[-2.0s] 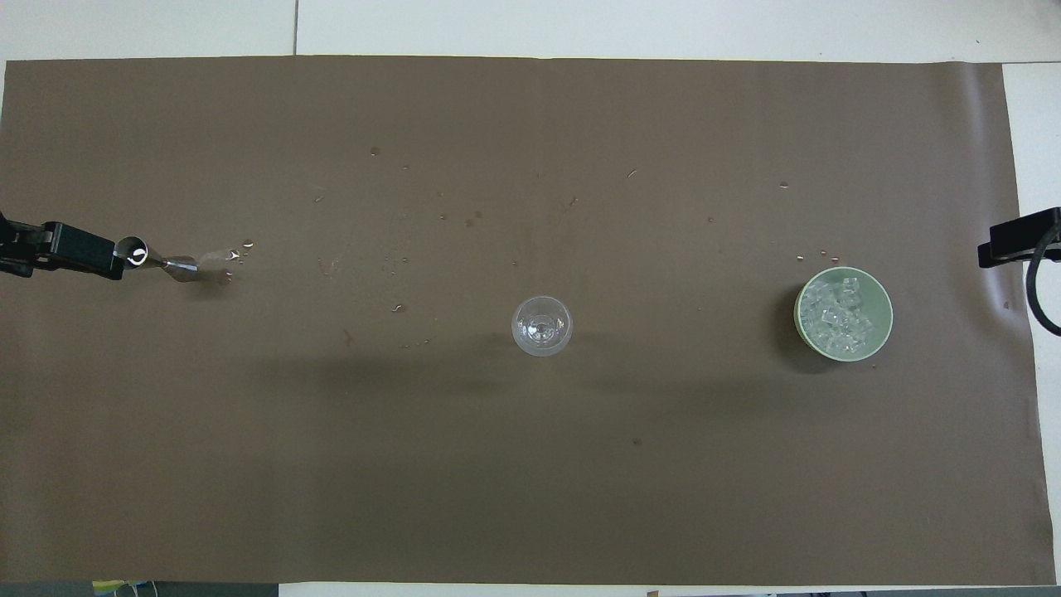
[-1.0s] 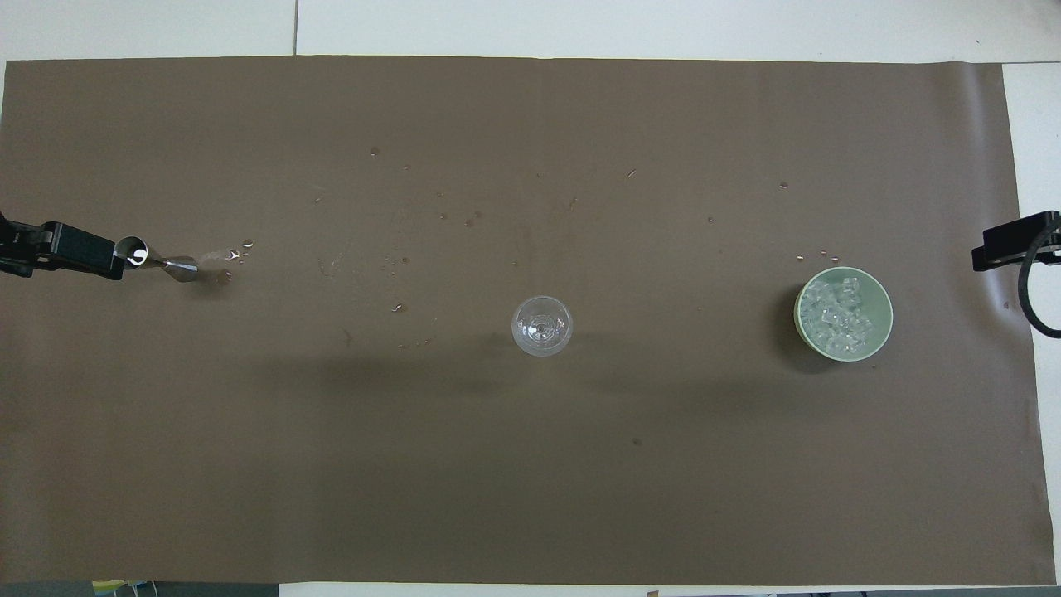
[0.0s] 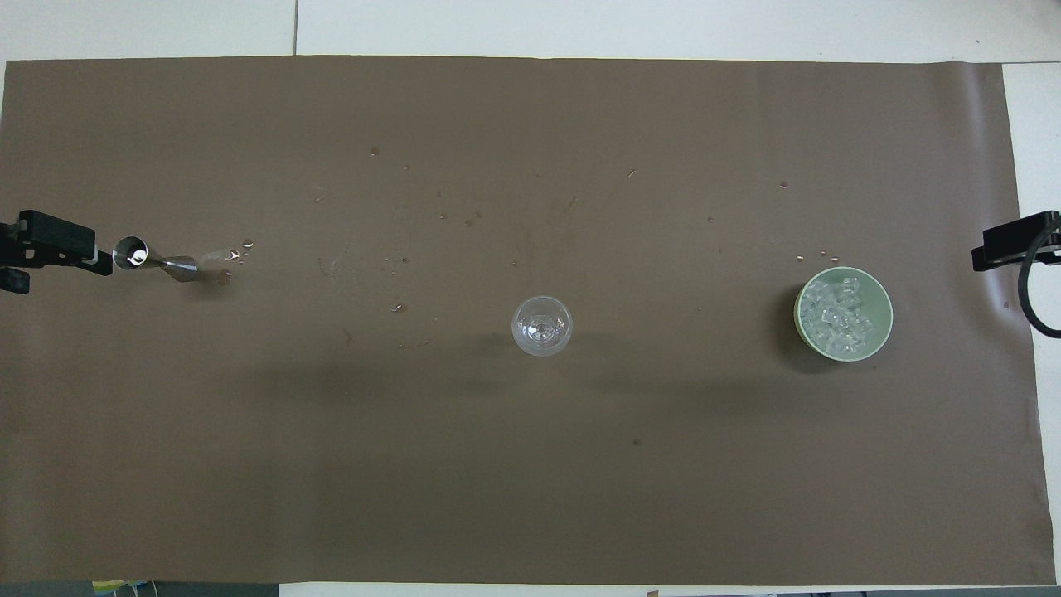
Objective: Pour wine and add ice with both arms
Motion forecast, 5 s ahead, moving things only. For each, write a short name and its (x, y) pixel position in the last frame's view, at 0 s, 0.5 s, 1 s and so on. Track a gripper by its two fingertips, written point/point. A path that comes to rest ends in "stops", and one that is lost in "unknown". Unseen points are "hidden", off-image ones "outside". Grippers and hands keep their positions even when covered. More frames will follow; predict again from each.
metal jigger: (156, 260) (156, 260) (156, 260) (156, 260) (156, 260) (156, 260) (156, 260) (156, 260) (156, 256) (156, 243) (214, 205)
robot's left gripper: (103, 265)/(24, 283) (101, 225)/(56, 286) (71, 200)/(51, 269) (91, 223)/(79, 285) (131, 230)/(128, 287) (133, 233)/(137, 290) (151, 228)/(163, 282) (155, 229)/(168, 283) (166, 239)/(173, 271) (174, 239)/(177, 252) (235, 202)/(237, 217)
robot's right gripper: outside/(984, 260) outside/(984, 260) outside/(984, 260) outside/(984, 260) outside/(984, 260) outside/(984, 260) outside/(985, 260) outside/(978, 265) (1016, 258)/(934, 274) (943, 252)/(877, 281) (877, 260)/(831, 287)

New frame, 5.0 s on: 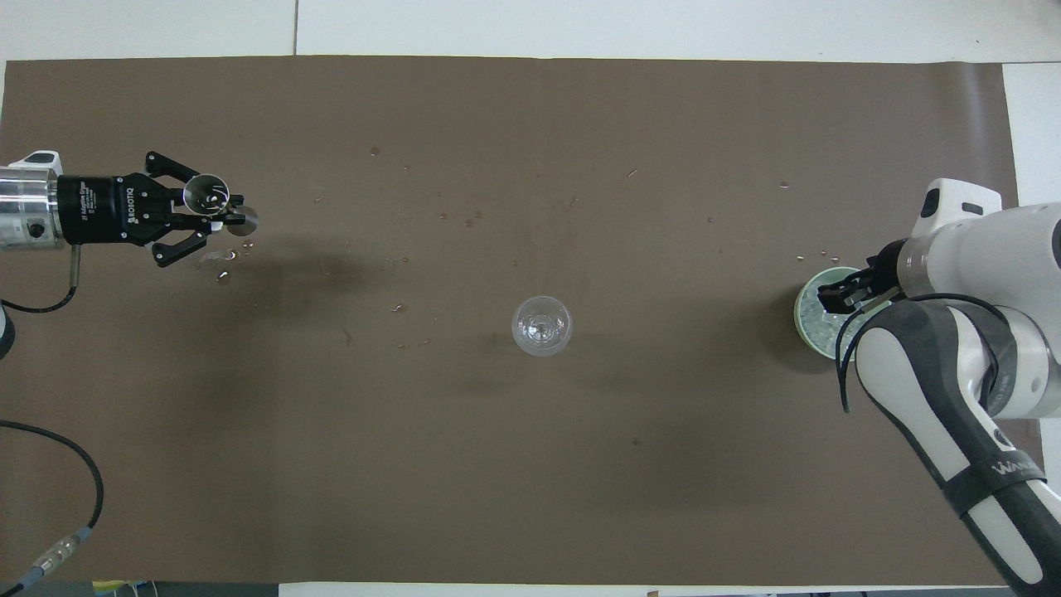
metal jigger: (219, 202) (306, 227) (418, 263) (488, 292) (511, 301) (521, 311) (527, 312) (527, 310) hidden hidden (421, 259)
robot's left gripper: (240, 201)/(242, 216) (325, 228)/(324, 245) (427, 260)/(425, 278) (472, 280)/(469, 297) (482, 289)/(479, 306) (486, 291)/(483, 307) (489, 289)/(484, 305) (492, 288)/(486, 304) (492, 286)/(484, 301) (484, 285)/(478, 300) (433, 260)/(430, 278)
robot's right gripper: (874, 262)/(828, 289) (845, 287)/(812, 308) (859, 293)/(829, 314) (850, 301)/(822, 320) (848, 305)/(823, 323) stops

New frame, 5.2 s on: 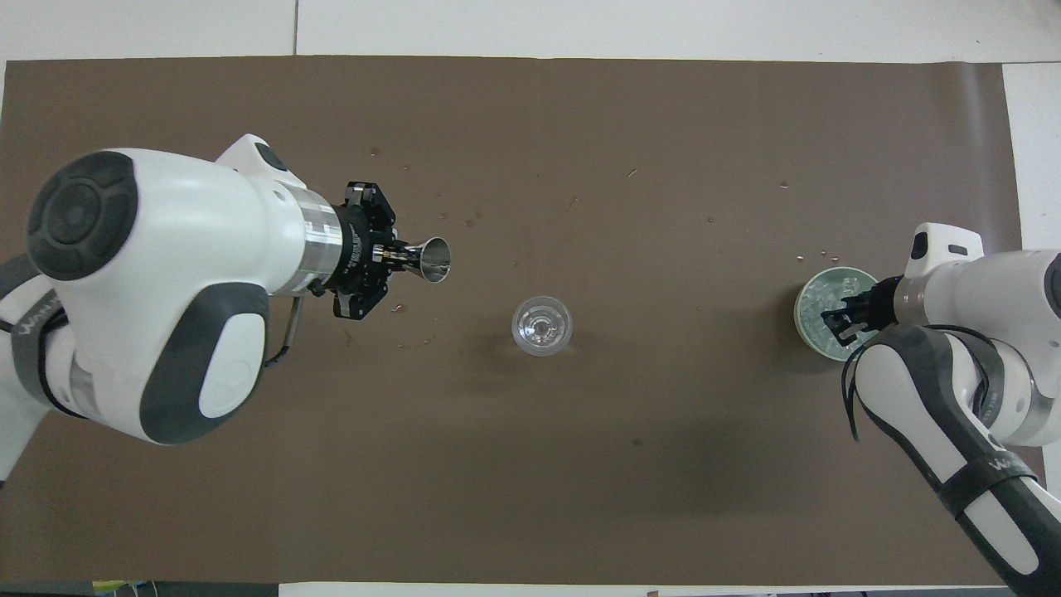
metal jigger: (421, 259) (308, 237) (239, 250) (217, 252) (164, 257) (169, 261) (174, 266) stops
clear ice cube: (824, 317) (829, 310) (829, 301) (782, 280) (563, 306) hidden hidden hidden (540, 327) stops
robot's left gripper: (402, 246)/(401, 264) (300, 222)/(302, 239) (235, 248)/(237, 263) (234, 247)/(236, 261) (182, 252)/(185, 265) (188, 255)/(191, 267) (181, 251)/(189, 281) (148, 244)/(154, 304) (82, 225)/(66, 287) (105, 213)/(42, 252) (72, 221)/outside
robot's right gripper: (845, 305)/(828, 317) (853, 297)/(835, 310) (861, 292)/(843, 305) (805, 272)/(781, 283) (633, 291)/(604, 297) (559, 304)/(531, 308) (560, 316)/(533, 320) (565, 321)/(533, 324) (592, 317)/(543, 321) (772, 256)/(693, 247) (938, 244)/(857, 231)

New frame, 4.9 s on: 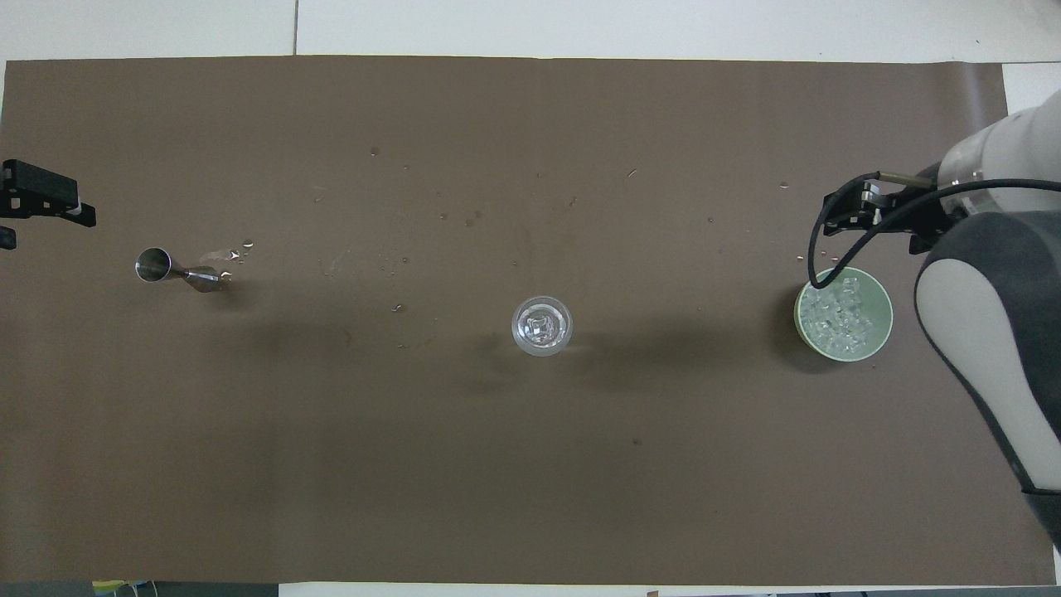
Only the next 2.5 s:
robot's left gripper: (83, 218)/(8, 239) (59, 223)/outside (71, 249)/outside (80, 260)/outside (93, 265)/(6, 264) (96, 265)/(8, 264)
robot's right gripper: (911, 243)/(832, 227) (997, 261)/(912, 252) outside/(992, 272) outside/(1011, 278) outside/(999, 264) outside/(1002, 265)

